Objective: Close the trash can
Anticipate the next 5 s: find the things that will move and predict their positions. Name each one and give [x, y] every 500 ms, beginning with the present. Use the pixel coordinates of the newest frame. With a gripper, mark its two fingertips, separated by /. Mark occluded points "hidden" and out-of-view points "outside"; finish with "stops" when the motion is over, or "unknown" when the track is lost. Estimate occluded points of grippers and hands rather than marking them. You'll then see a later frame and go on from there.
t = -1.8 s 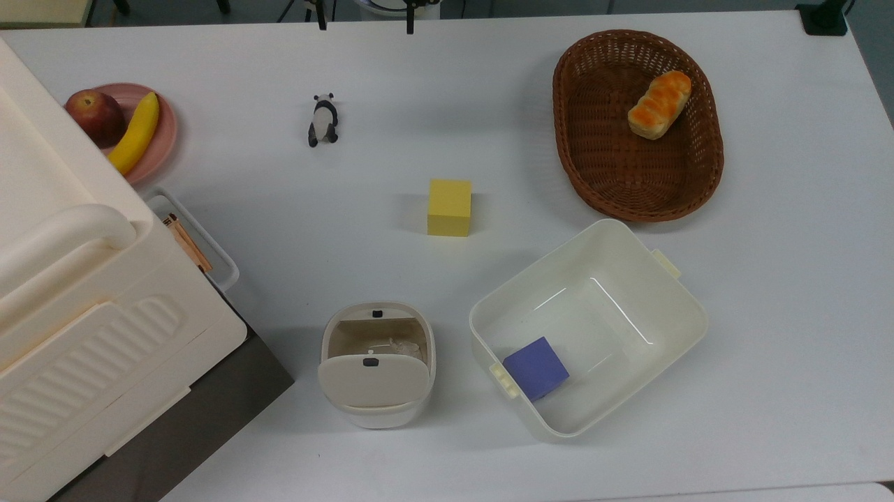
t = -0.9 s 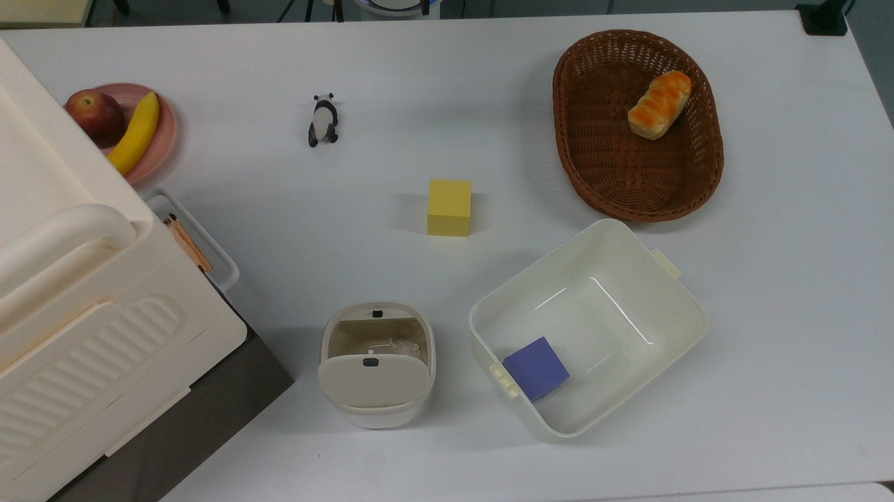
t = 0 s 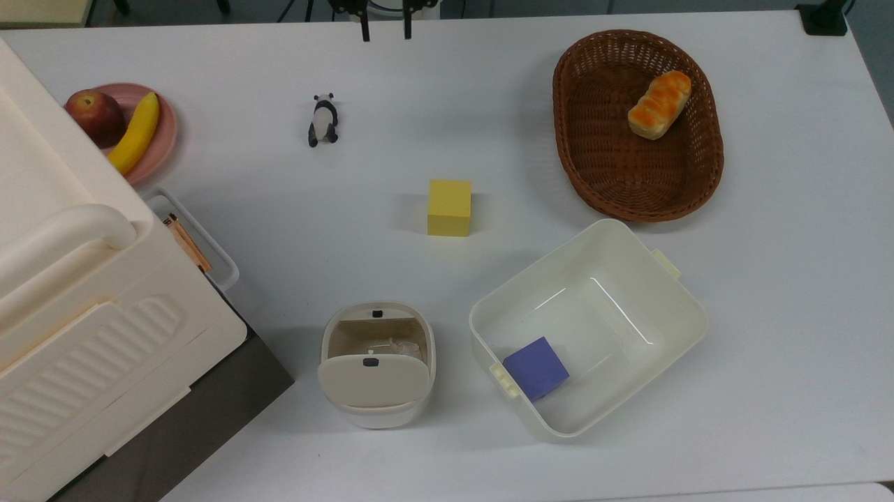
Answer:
gripper: [368, 38]/[405, 36] [385, 67]/[386, 67] [379, 204]/[380, 204] [352, 296]/[353, 296] [335, 334]/[336, 334] [339, 354]/[340, 354] [341, 358]/[342, 358] [350, 361]/[351, 361] [352, 368]/[353, 368] [354, 370]/[355, 370] [364, 372]/[365, 372]

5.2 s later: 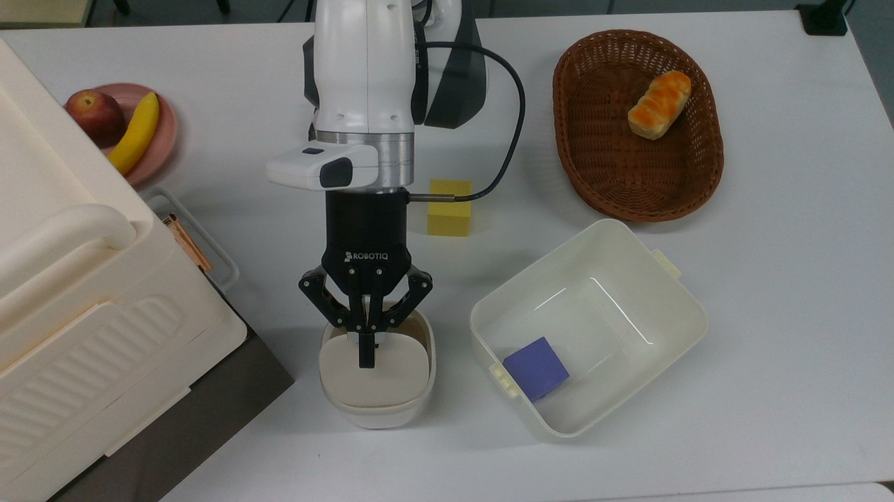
gripper: [368, 368]/[369, 368] [369, 344]/[370, 344] [355, 336]/[356, 336] [363, 333]/[363, 333] [368, 329]/[369, 329] [371, 327]/[372, 327] [364, 325]/[365, 325] [345, 237]/[355, 237] [372, 96]/[440, 103] [366, 27]/[445, 37] [330, 17]/[410, 23]

